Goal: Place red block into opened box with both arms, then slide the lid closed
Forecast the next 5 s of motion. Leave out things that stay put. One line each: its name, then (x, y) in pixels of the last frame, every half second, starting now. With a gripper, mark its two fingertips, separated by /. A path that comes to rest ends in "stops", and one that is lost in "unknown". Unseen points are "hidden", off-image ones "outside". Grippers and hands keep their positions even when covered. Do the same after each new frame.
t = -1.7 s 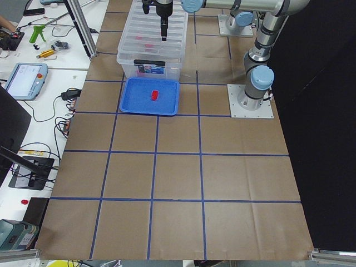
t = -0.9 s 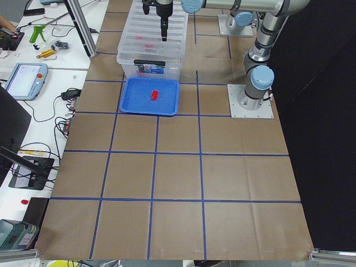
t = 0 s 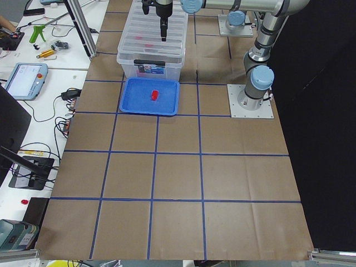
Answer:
red block: (155, 95) (155, 95) (155, 95) (155, 95) (155, 95) (155, 95) (154, 95) (154, 96) (154, 89) (154, 77) (154, 65)
clear ribbed box lid: (155, 23) (155, 23) (156, 22) (157, 16) (158, 10) stops
black two-finger gripper: (164, 41)/(164, 33) (160, 43)/(167, 34) (155, 47)/(168, 38) (149, 56)/(166, 51) (144, 66)/(164, 64) (143, 75)/(162, 75) (146, 84)/(161, 84) (149, 92)/(159, 93) (150, 90)/(158, 91) (150, 78)/(158, 78) (150, 66)/(158, 66)

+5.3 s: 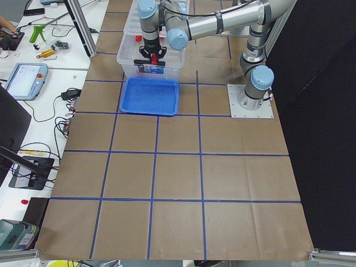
black two-finger gripper: (150, 59)/(158, 59) (151, 61)/(159, 61) (151, 63)/(159, 63) (151, 63)/(160, 64) (150, 59)/(162, 58) (153, 50)/(162, 46) (155, 42)/(163, 34) (158, 39)/(162, 29) stops

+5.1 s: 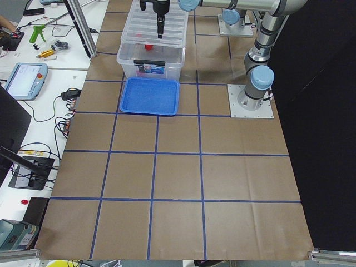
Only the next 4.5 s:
clear ribbed box lid: (157, 15) (157, 17) (156, 19) (156, 19) (156, 19) (156, 22) (155, 24) stops

